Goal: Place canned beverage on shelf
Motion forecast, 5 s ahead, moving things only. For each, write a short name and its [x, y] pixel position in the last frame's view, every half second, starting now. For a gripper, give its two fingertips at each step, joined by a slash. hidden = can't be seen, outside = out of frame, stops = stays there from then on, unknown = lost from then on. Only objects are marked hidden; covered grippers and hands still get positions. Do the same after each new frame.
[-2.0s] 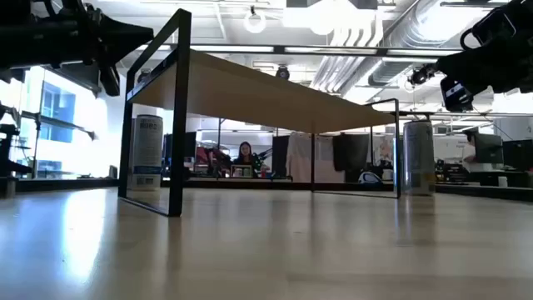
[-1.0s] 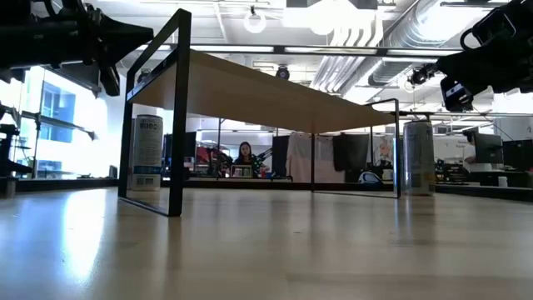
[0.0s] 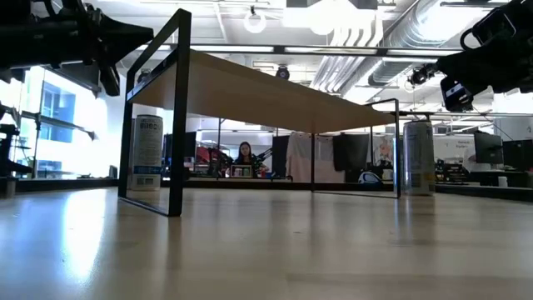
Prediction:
robot's right gripper: [438, 66]/[438, 66] [438, 66]/[438, 66] [438, 66]/[438, 66] [438, 66]/[438, 66] [432, 2]/[432, 2] outside [380, 30]/[400, 45] [391, 83]/[429, 85] [407, 124]/[445, 122] [404, 138]/[442, 137] [402, 142]/[438, 143]

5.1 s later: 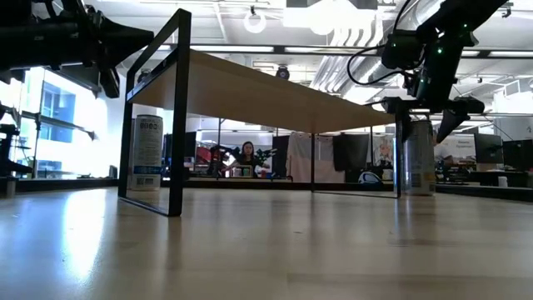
slim silver beverage can: [420, 157] [427, 156] [419, 90] [380, 44] [326, 13] [317, 6] [313, 3] [311, 1] [311, 1] [307, 29] [326, 33]
robot's left gripper: [155, 28]/[155, 28] [155, 28]/[155, 28] [155, 28]/[155, 28] [155, 28]/[155, 28] [154, 22]/[154, 22] [151, 15]/[151, 15] outside outside outside outside outside
robot's right gripper: [403, 142]/[437, 143] [410, 139]/[432, 139] [406, 63]/[424, 70] [386, 22]/[398, 34] outside/[342, 1] outside outside outside outside outside/[315, 16] [314, 17]/[323, 31]

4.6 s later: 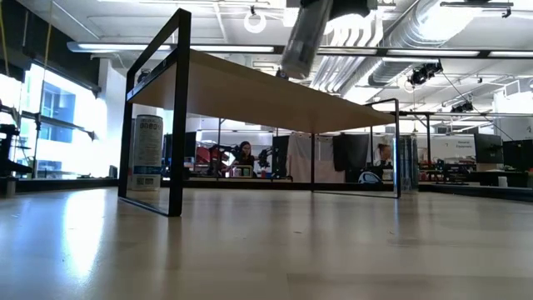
slim silver beverage can: [306, 35] [331, 33] [356, 31] [370, 37] [368, 54] [365, 64] [364, 64] [343, 69] [328, 75] [316, 81] [315, 83]
robot's right gripper: [303, 6]/[315, 23] [322, 9]/[329, 24] outside/[360, 12] [368, 7]/[367, 22] [368, 30]/[366, 44] [360, 43]/[358, 56] [358, 41]/[357, 55] [337, 43]/[340, 54] [310, 54]/[315, 62] [308, 63]/[315, 72] [307, 65]/[314, 75]

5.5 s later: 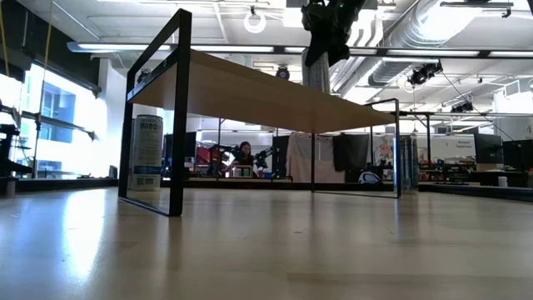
robot's right gripper: [308, 66]/[316, 76] [309, 67]/[317, 76] [310, 66]/[319, 77] [321, 64]/[329, 76] [341, 48]/[348, 64] [361, 29]/[366, 49] [398, 5]/[401, 37] outside outside outside/[332, 4] outside/[332, 7]

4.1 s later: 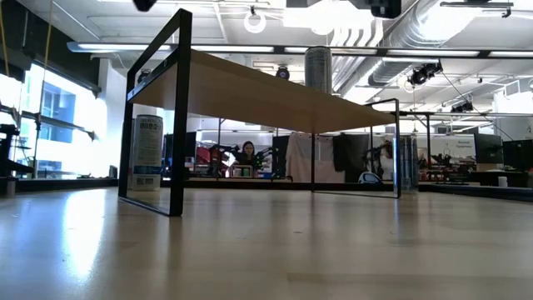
robot's right gripper: outside outside/[332, 5] outside/[332, 7] outside/[332, 7] outside/[331, 4] outside/[338, 4] outside/[339, 0] outside/[338, 1] outside/[338, 2] outside/[337, 2] outside/[336, 8]

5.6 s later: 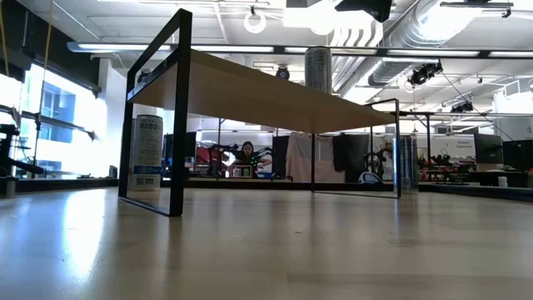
silver beverage can with green label: hidden hidden hidden hidden hidden hidden hidden hidden [258, 3] [264, 6] [282, 5]
robot's right gripper: outside/[336, 8] outside/[332, 14] outside/[324, 21] outside/[326, 14] outside/[329, 7] outside outside outside outside outside outside/[270, 5]

